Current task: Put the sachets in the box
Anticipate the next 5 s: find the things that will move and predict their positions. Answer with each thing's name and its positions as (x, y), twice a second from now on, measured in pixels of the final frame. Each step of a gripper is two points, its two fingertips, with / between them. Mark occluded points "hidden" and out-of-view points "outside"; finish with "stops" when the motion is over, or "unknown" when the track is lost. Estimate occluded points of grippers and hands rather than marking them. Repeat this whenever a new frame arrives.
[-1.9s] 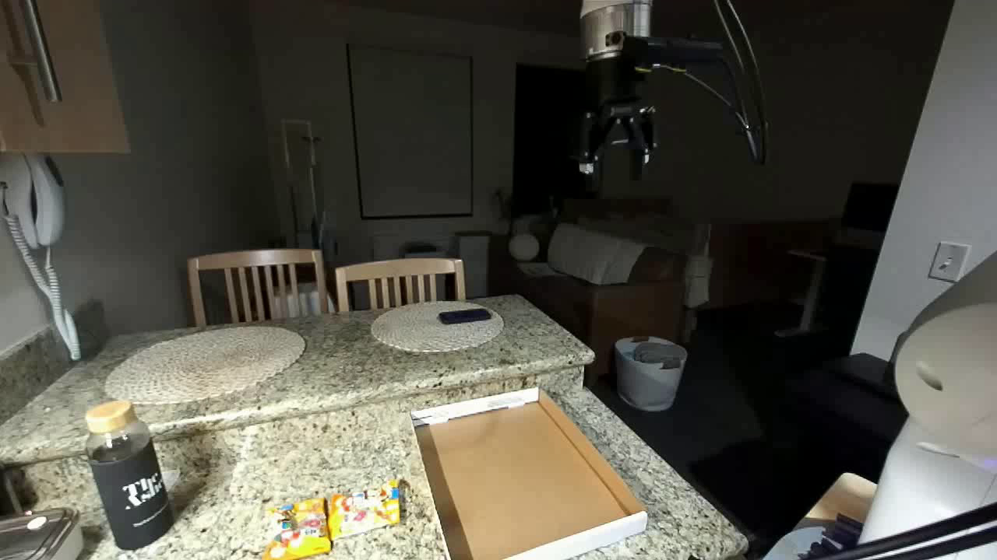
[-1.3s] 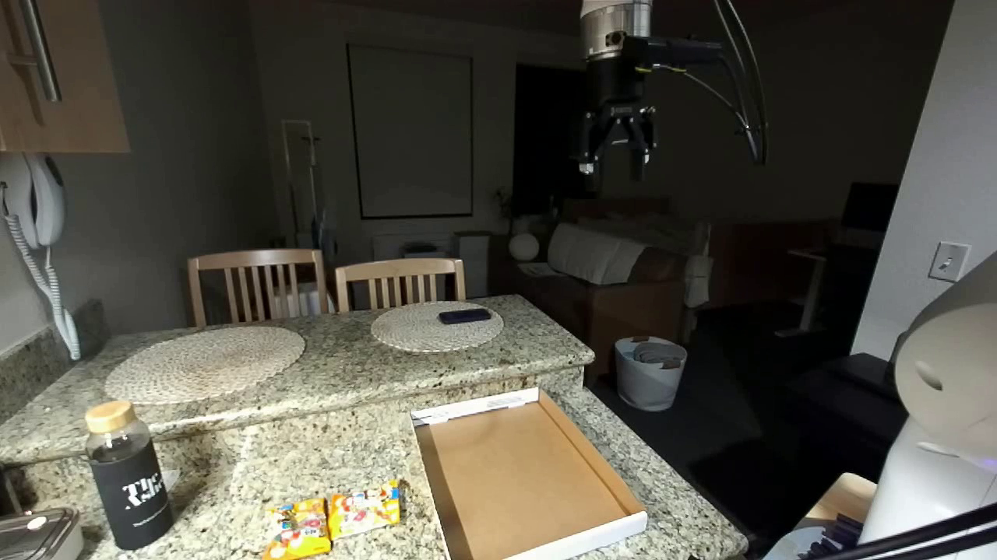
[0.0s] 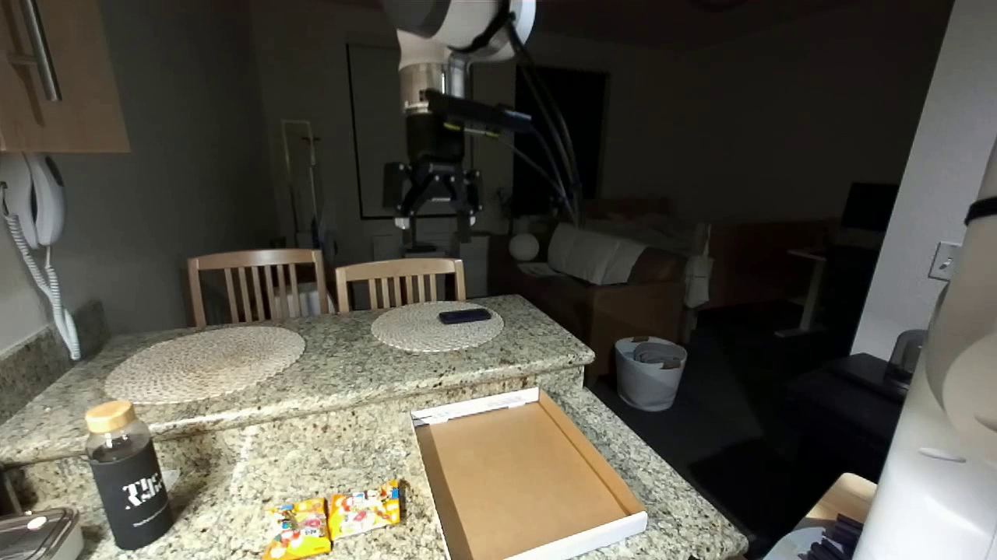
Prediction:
gripper: (464, 243)/(414, 247) (440, 299)/(389, 308) (425, 326)/(373, 337) (377, 423)/(322, 436) (352, 480)/(294, 501) (331, 508)/(271, 534) (325, 530)/outside (315, 550)/outside (302, 539)/(270, 556) (312, 526)/(252, 557) (315, 539)/outside

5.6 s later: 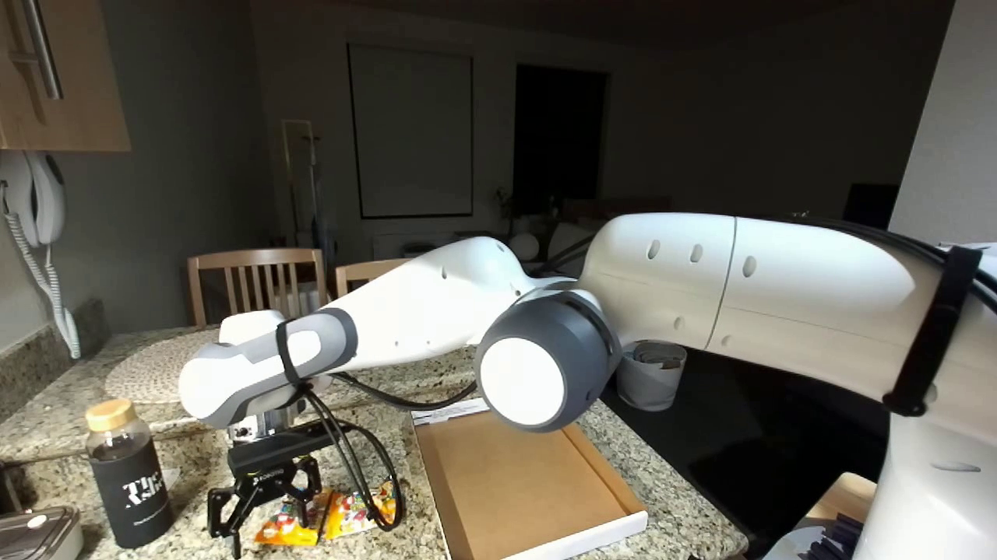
gripper: (303, 526)/(244, 554) (305, 518)/(246, 547) (300, 525)/(267, 542) (296, 542)/(292, 544) (301, 551)/(290, 557) (314, 519)/(274, 537) (323, 504)/(264, 526) (341, 497)/(285, 515) (348, 505)/(293, 524) (341, 513)/(305, 526) (325, 518)/(315, 522)

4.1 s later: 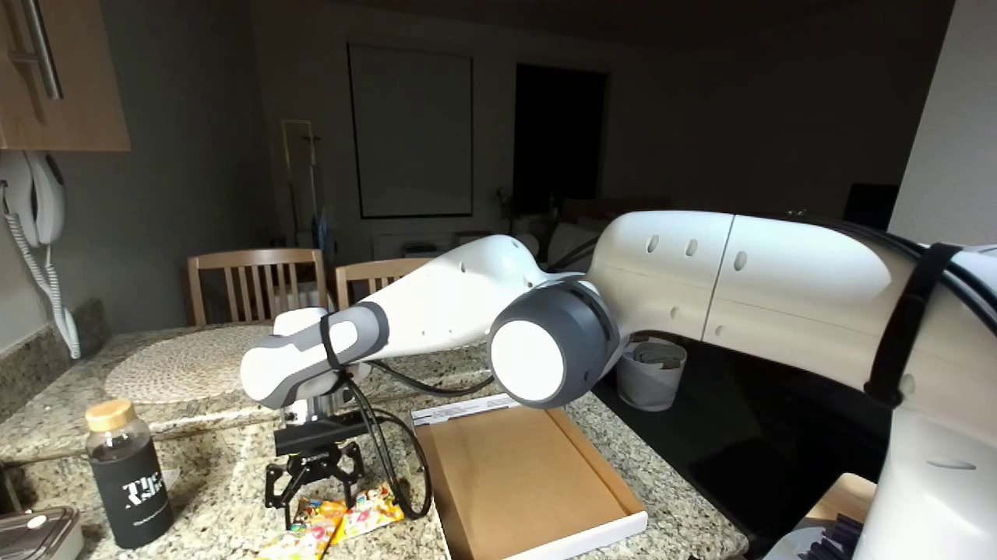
yellow-orange candy sachet: (305, 534) (300, 528) (294, 522) (295, 497) (317, 439) (304, 418) (268, 406) (250, 366) (239, 336) (234, 324) (243, 319)
gripper: (349, 505)/(294, 525) (340, 514)/(306, 526) (322, 518)/(315, 521) (305, 480)/(302, 480) (343, 428)/(341, 428) (328, 412)/(326, 411) (292, 402)/(290, 401) (274, 360)/(273, 359) (264, 340)/(263, 338) (259, 328)/(258, 326) (260, 328)/(259, 326)

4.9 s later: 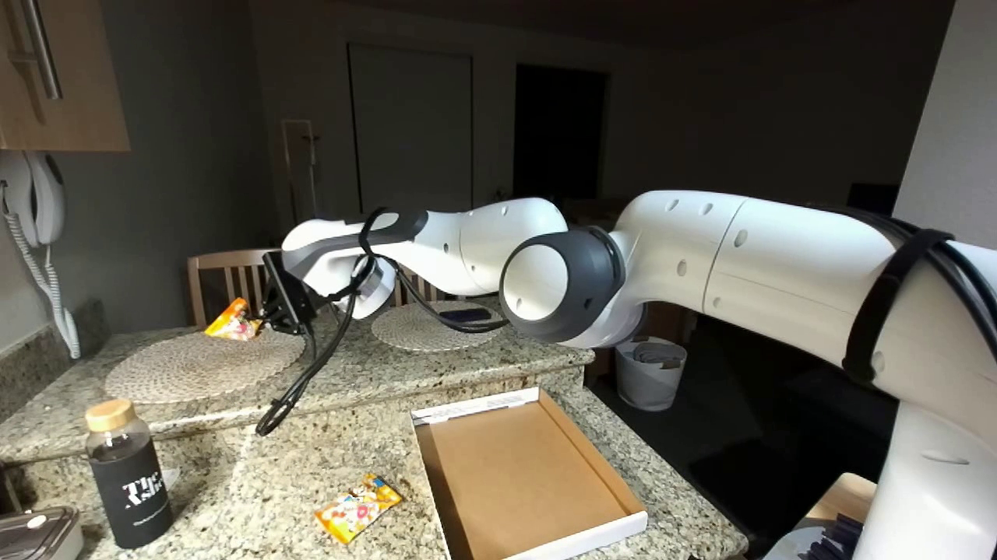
yellow-orange candy sachet: (232, 322) (274, 312) (315, 303) (355, 295) (382, 316) (408, 337) (434, 360) (460, 392) (486, 423) (501, 442) (506, 455)
gripper: (258, 327)/(257, 325) (302, 318)/(300, 317) (344, 292)/(342, 291) (371, 287)/(369, 286) (370, 281)/(368, 280) (411, 321)/(409, 321) (451, 346)/(450, 346) (465, 359)/(463, 359) (497, 414)/(495, 415) (516, 428)/(512, 429) (523, 422)/(497, 429)

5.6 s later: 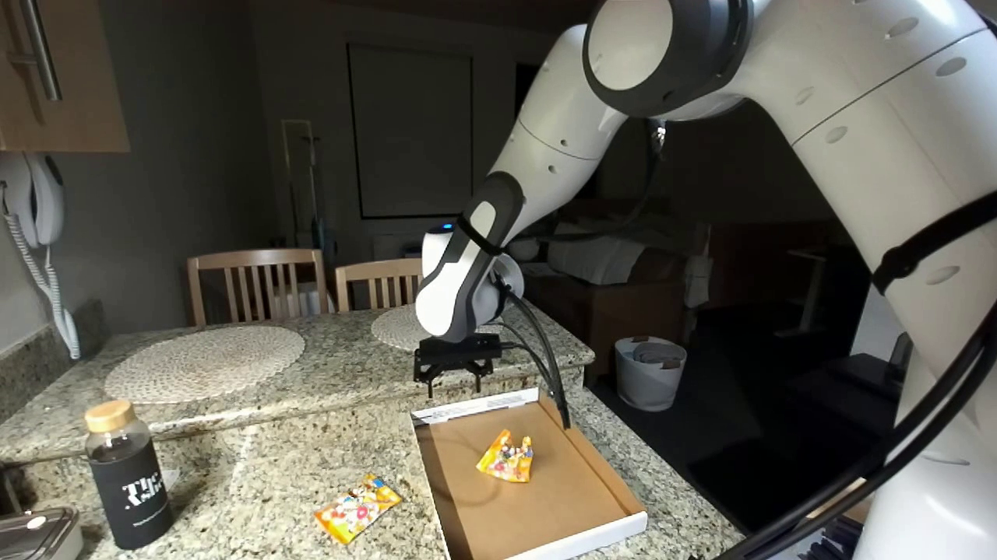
gripper: (476, 390)/(433, 395) (432, 404)/(388, 414) (404, 422)/(358, 431) (397, 442)/(351, 451) (390, 442)/(345, 450) (393, 471)/(346, 485) (389, 476)/(342, 488) (374, 481)/(347, 488) (359, 483)/(357, 484) (360, 482)/(345, 485) (373, 481)/(334, 487)

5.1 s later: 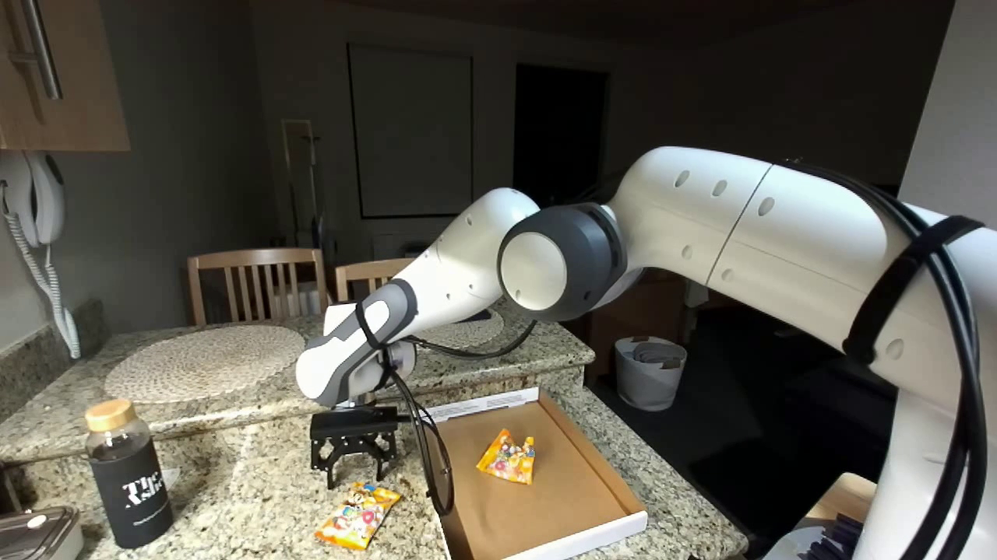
yellow-orange candy sachet: (358, 516) (358, 516) (358, 516) (360, 516) (368, 518) (374, 513) (379, 507) (355, 500) (338, 485) stops
gripper: (378, 479)/(334, 486) (380, 478)/(332, 485) (380, 480)/(332, 487) (393, 488)/(343, 500) (397, 488)/(356, 501) (380, 491)/(364, 497) (367, 493)/(366, 493) (345, 482)/(343, 483) (331, 463)/(328, 463) (340, 446)/(337, 446) (369, 445)/(354, 445)

